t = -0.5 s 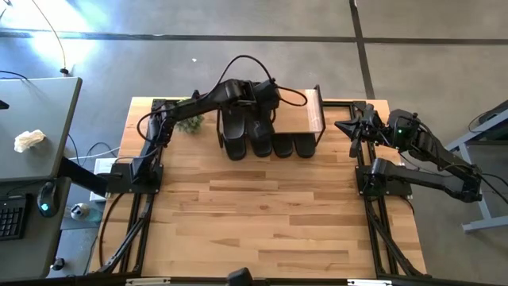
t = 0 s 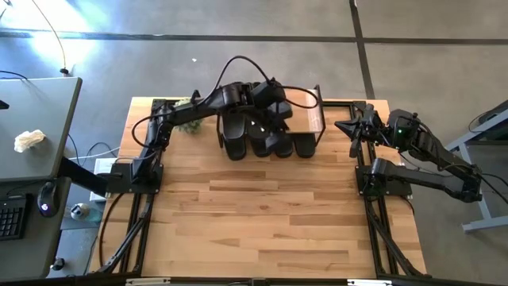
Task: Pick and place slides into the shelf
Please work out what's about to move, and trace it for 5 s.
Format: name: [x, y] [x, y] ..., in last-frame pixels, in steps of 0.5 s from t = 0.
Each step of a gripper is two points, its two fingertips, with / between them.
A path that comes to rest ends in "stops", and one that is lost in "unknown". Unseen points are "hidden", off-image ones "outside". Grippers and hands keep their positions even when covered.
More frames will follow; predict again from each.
robot's left gripper: [288, 130]/[290, 141] [318, 142]/[317, 154] [325, 160]/[325, 166] [326, 164]/[325, 164] [305, 136]/[305, 136] [290, 104]/[290, 104] [245, 73]/[245, 73] [195, 68]/[195, 68] [136, 67]/[136, 67] [160, 95]/[160, 95] [152, 105]/[152, 105]
robot's right gripper: [334, 123]/[334, 123] [334, 124]/[334, 124] [333, 128]/[333, 128] [332, 135]/[332, 135] [338, 137]/[338, 137] [358, 118]/[358, 118] [383, 110]/[383, 110] [388, 110]/[388, 110] [377, 109]/[377, 109] [397, 109]/[397, 109] [415, 116]/[414, 116]

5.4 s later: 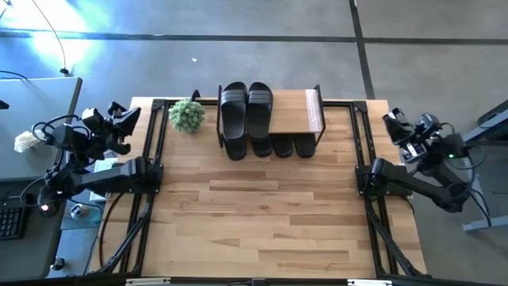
robot's left gripper: [142, 108]/[142, 108] [161, 117]/[161, 117] [186, 129]/[186, 129] [193, 134]/[193, 134] [197, 140]/[197, 140] stops
robot's right gripper: [388, 119]/[388, 119] [363, 123]/[363, 123] [349, 126]/[349, 126] [342, 127]/[342, 127] [335, 133]/[335, 133] [322, 146]/[322, 146] stops

